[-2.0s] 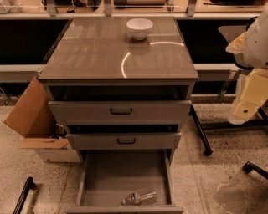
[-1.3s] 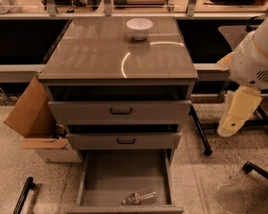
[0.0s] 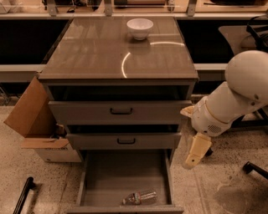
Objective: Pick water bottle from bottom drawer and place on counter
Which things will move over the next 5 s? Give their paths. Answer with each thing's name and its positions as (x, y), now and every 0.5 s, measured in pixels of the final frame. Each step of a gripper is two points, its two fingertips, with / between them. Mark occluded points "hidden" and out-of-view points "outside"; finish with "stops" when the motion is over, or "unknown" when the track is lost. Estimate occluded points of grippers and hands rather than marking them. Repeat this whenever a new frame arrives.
robot gripper with yellow fingers: (187, 167)/(181, 112) (175, 177)/(170, 126) (163, 188)/(160, 141) (155, 195)/(152, 151) (155, 197)/(152, 153) (160, 197)/(155, 158) (164, 198)/(158, 161) (163, 196)/(157, 161) (160, 194)/(155, 160) (158, 196)/(151, 162) (156, 197)/(147, 164)

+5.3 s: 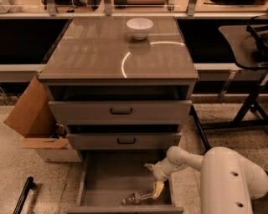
clear plastic water bottle: (140, 198) (140, 198) (139, 197) (138, 197) (137, 196) (134, 193) (135, 189) (142, 186) (148, 182) (152, 178) (156, 175)
robot gripper with yellow fingers: (155, 198)/(144, 165) (150, 199)/(141, 167) (147, 201)/(139, 169) (144, 202)/(136, 171) (141, 202)/(134, 176) (138, 199)/(134, 182) (139, 196)/(136, 183) (148, 192)/(143, 178) (154, 189)/(149, 174) (158, 185)/(153, 170) (163, 182)/(157, 166)

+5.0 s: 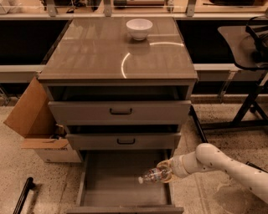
clear plastic water bottle: (156, 175) (162, 166) (165, 160) (172, 142) (181, 112) (179, 103) (179, 79) (170, 57) (163, 42) (156, 43) (152, 45)
robot gripper with yellow fingers: (163, 182)/(157, 166) (170, 173)/(163, 155) (173, 167)/(166, 149) (180, 149)/(172, 130) (187, 121)/(182, 100) (186, 112)/(181, 90) (183, 89)/(180, 66) (176, 69)/(176, 46) (168, 55)/(172, 33) (162, 54)/(165, 34) (157, 56)/(160, 37)

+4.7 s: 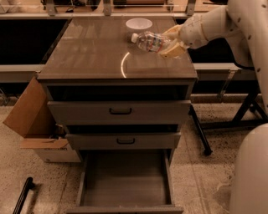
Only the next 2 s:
clear plastic water bottle: (154, 43) (151, 45) (149, 47) stops
robot gripper with yellow fingers: (160, 54)/(163, 34) (155, 57)/(159, 39) (154, 59)/(159, 37) (154, 61)/(161, 32) (154, 63)/(163, 27)

